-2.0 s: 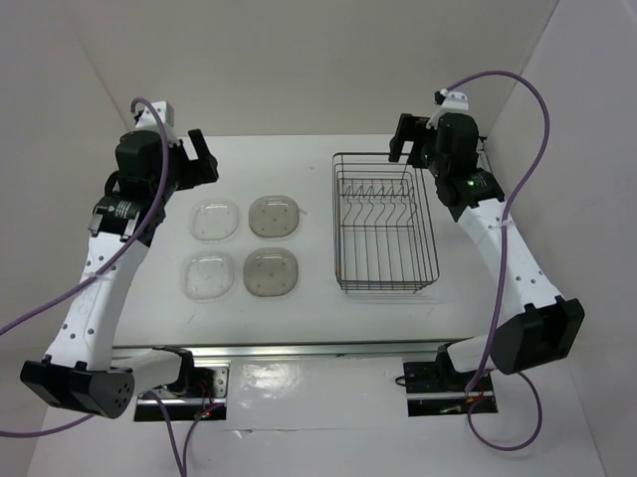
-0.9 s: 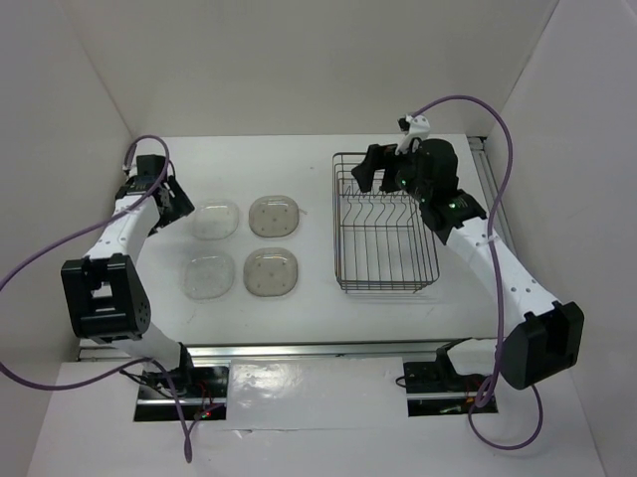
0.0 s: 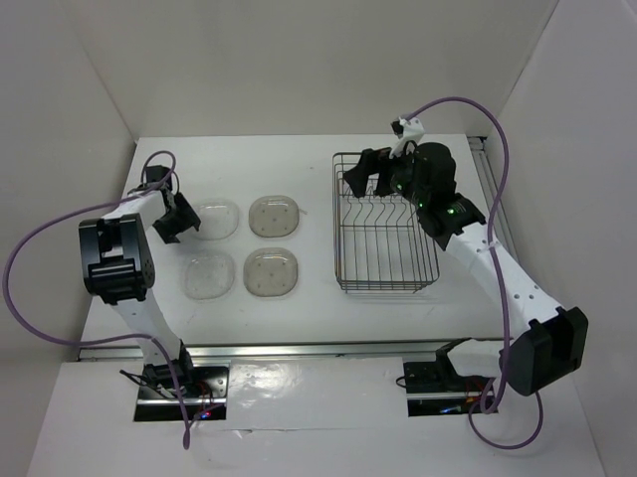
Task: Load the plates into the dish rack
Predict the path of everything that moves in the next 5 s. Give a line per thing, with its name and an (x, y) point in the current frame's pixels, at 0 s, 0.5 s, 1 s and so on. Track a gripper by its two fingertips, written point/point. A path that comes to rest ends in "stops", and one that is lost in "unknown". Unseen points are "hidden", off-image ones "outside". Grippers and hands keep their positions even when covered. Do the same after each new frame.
clear glass plate: (215, 221) (209, 219) (207, 213) (200, 173) (232, 172) (261, 171) (273, 168) (339, 146) (377, 147) hidden hidden
robot's left gripper: (178, 241)/(195, 229) (182, 231)/(187, 228) (182, 224)/(184, 223) (166, 166)/(167, 165) (224, 175)/(225, 175) (230, 177)/(231, 177) (221, 178)/(245, 174) stops
robot's right gripper: (344, 174)/(374, 166) (344, 175)/(374, 167) (345, 175)/(375, 166) (328, 179)/(354, 168) (277, 189)/(298, 174) (286, 174)/(289, 173) (296, 166)/(297, 166) (374, 144)/(374, 145) (403, 161)/(403, 161) (388, 182)/(389, 182) (383, 183)/(384, 183)

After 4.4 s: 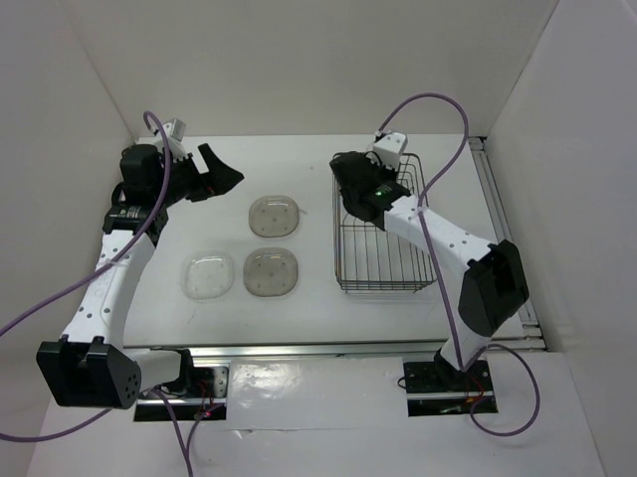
robot's left gripper: (217, 180)/(242, 174) (218, 181)/(242, 175) (219, 181)/(243, 175) (220, 181)/(244, 176) (220, 182)/(244, 176) (220, 182)/(244, 176) (220, 181)/(244, 176) (210, 186)/(236, 176) (221, 205)/(245, 194) (243, 212)/(268, 205) (239, 219)/(261, 213)
robot's right gripper: (394, 178)/(395, 178) (383, 180)/(383, 181) (383, 186)/(384, 186) (381, 189)/(382, 190) (377, 189)/(377, 189) (371, 189)/(374, 191) (358, 182)/(373, 186) (340, 169)/(372, 173) (337, 174)/(374, 169) (337, 190)/(373, 183) (340, 191)/(376, 183)

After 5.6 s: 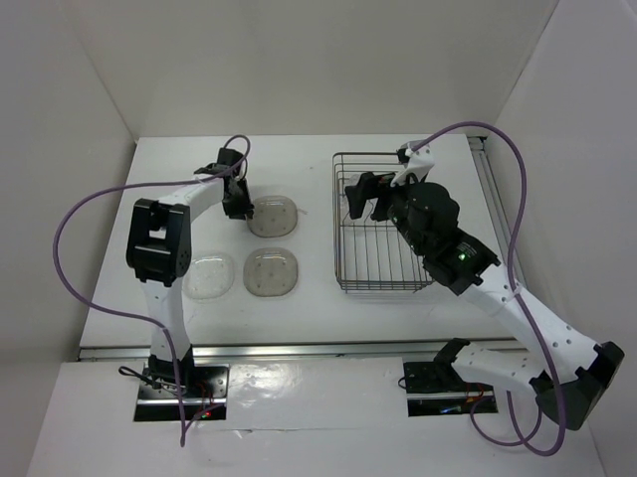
smoky grey glass plate: (272, 217) (274, 213) (262, 188) (284, 188) (296, 192) (314, 180) (350, 154) (393, 153) (399, 167) (386, 177) (378, 182)
robot's left gripper: (245, 218)/(251, 217) (249, 214)/(251, 214) (237, 186)/(238, 186) (263, 186)/(264, 186) (271, 184)/(272, 184) (271, 184)/(272, 184) (256, 184)/(284, 183) (245, 186)/(275, 181) (237, 188)/(269, 181) stops
robot's right gripper: (348, 186)/(384, 180) (354, 183)/(391, 178) (331, 191)/(363, 180) (316, 197)/(344, 186) (313, 195)/(332, 187) (320, 187)/(320, 187) (365, 162)/(365, 162) (424, 167)/(424, 167) (415, 178)/(415, 178) (401, 186)/(401, 186) (392, 189)/(392, 189)

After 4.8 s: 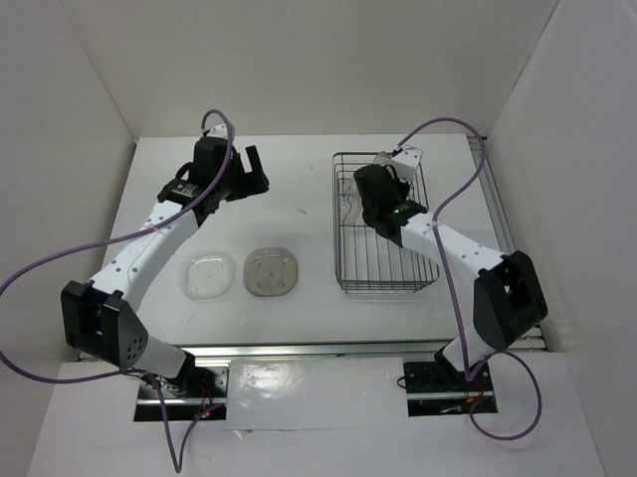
smoky grey glass plate: (380, 182) (374, 182) (372, 182) (372, 182) (368, 190) (364, 200) stops
robot's left gripper: (236, 188)/(267, 181) (236, 189)/(267, 182) (236, 189)/(267, 182) (237, 189)/(268, 182) (237, 189)/(268, 182) (237, 189)/(268, 183) (237, 189)/(269, 183) (222, 199)/(253, 189) (175, 264)/(203, 243) (163, 278)/(191, 260) (175, 280)/(193, 271)
robot's right gripper: (397, 189)/(397, 189) (387, 189)/(387, 189) (389, 188)/(389, 188) (391, 189)/(391, 189) (387, 192)/(387, 192) (379, 190)/(392, 195) (366, 180)/(390, 187) (356, 149)/(390, 155) (334, 195)/(365, 187) (326, 205)/(353, 193) (328, 206)/(355, 191)

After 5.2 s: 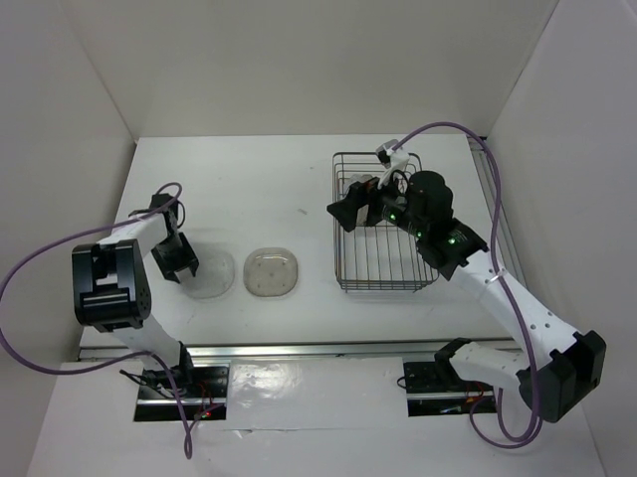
clear glass plate: (208, 276) (208, 266) (208, 259) (210, 239) (219, 206) (249, 210) (253, 211) (251, 210) (257, 205) (286, 184) (410, 137)
robot's left gripper: (178, 281)/(192, 274) (182, 277)/(187, 275) (181, 269)/(184, 267) (184, 245)/(185, 244) (195, 214)/(196, 214) (221, 216)/(222, 216) (226, 217)/(227, 217) (224, 218)/(225, 217) (222, 218)/(224, 218) (208, 223)/(232, 215) (205, 226)/(230, 216)
robot's right gripper: (329, 206)/(356, 191) (332, 203)/(359, 188) (332, 203)/(360, 188) (331, 202)/(358, 187) (306, 214)/(327, 195) (266, 225)/(284, 206) (264, 209)/(270, 204) (263, 209)/(274, 200) (268, 198)/(268, 198) (313, 176)/(313, 176) (435, 149)/(435, 149)

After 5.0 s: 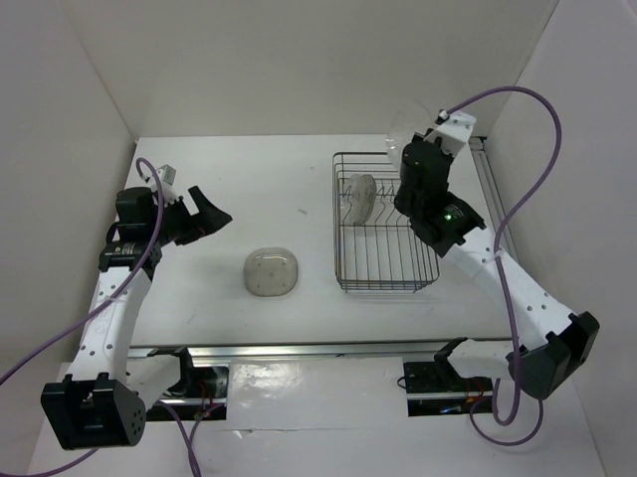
clear glass plate: (410, 137) (415, 162) (399, 176) (391, 183) hidden hidden hidden (378, 201) stops
robot's left gripper: (205, 226)/(230, 216) (207, 226)/(231, 217) (207, 226)/(231, 217) (207, 226)/(231, 217) (208, 227)/(232, 217) (208, 227)/(232, 218) (209, 227)/(232, 218) (213, 250)/(239, 238) (230, 266)/(254, 256) (241, 275)/(253, 270) (256, 266)/(258, 265)
robot's right gripper: (430, 147)/(430, 147) (430, 169)/(430, 169) (411, 179)/(411, 179) (405, 183)/(405, 183) (400, 187)/(400, 187) (392, 190)/(397, 191) (379, 184)/(403, 189) (381, 153)/(416, 160) (360, 178)/(394, 176) (360, 179)/(394, 175) (366, 177)/(400, 172)

